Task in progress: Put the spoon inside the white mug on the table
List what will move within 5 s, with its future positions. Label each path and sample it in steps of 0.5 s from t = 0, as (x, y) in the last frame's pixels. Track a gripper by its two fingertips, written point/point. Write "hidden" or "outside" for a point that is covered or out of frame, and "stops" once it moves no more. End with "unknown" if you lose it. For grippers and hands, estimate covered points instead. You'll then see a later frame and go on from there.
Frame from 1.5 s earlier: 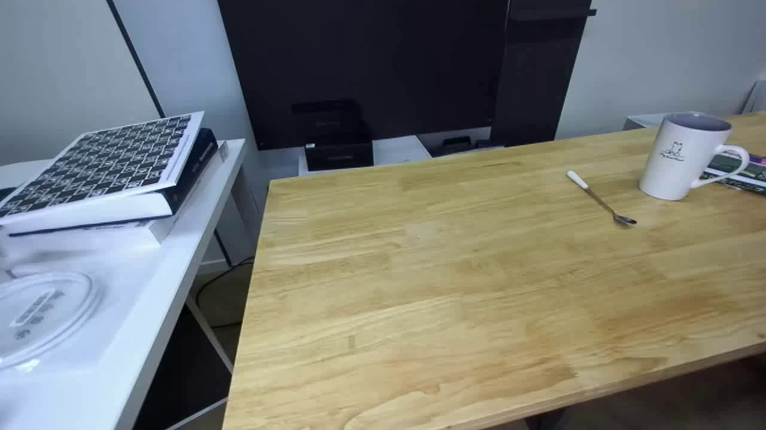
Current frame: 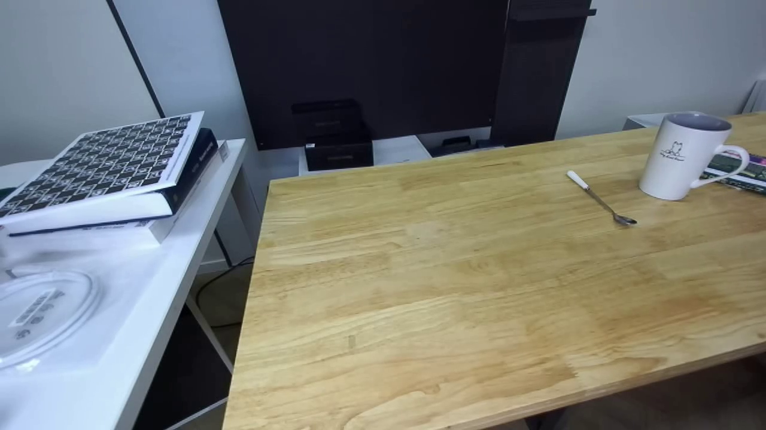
gripper: outside outside outside outside outside (690, 38)/(629, 38) (687, 43)/(627, 43) (680, 57)/(622, 58) (664, 113)/(608, 116) (642, 139)/(590, 140) (635, 183)/(586, 188)

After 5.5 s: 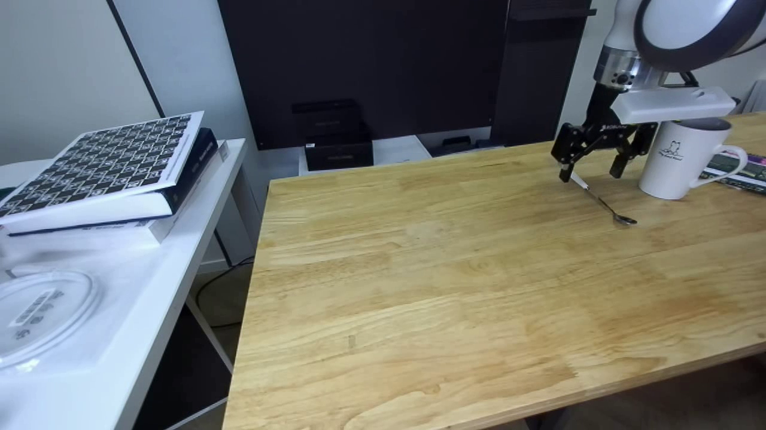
metal spoon with white handle: (601, 198) (601, 198) (601, 198) (601, 198) (602, 199) (604, 185) (604, 129) (637, 77) (669, 32) (694, 29) (707, 34)
gripper: (611, 176)/(565, 180) (602, 183)/(557, 186) (597, 184)/(552, 187) (587, 181)/(553, 183) (571, 176)/(560, 177) (579, 168)/(571, 169) (576, 112)/(568, 113) (598, 43)/(590, 45) (637, 4)/(628, 7) outside outside

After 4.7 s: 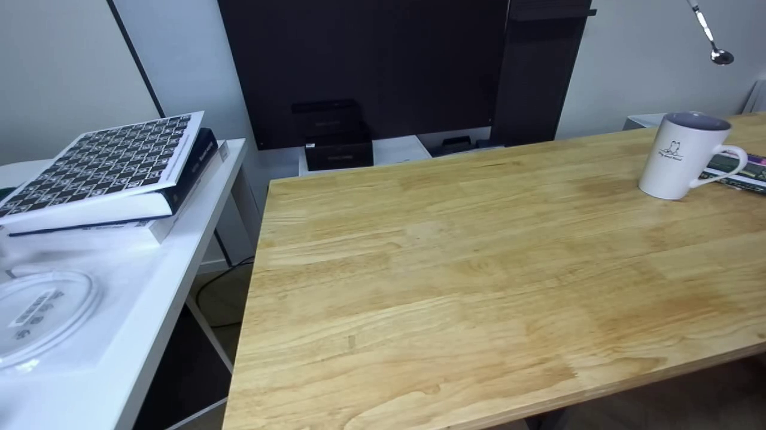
metal spoon with white handle: (706, 25) (708, 41) (708, 54) (702, 60) (693, 68) (691, 80) (697, 103) (689, 127) (679, 137) stops
gripper: outside outside (691, 6)/(680, 9) (689, 10)/(678, 13) (686, 13)/(675, 15) (688, 28)/(677, 29) (693, 56)/(683, 57) (709, 69)/(678, 73) (716, 50)/(654, 57) (689, 59)/(631, 60) (663, 129)/(612, 127)

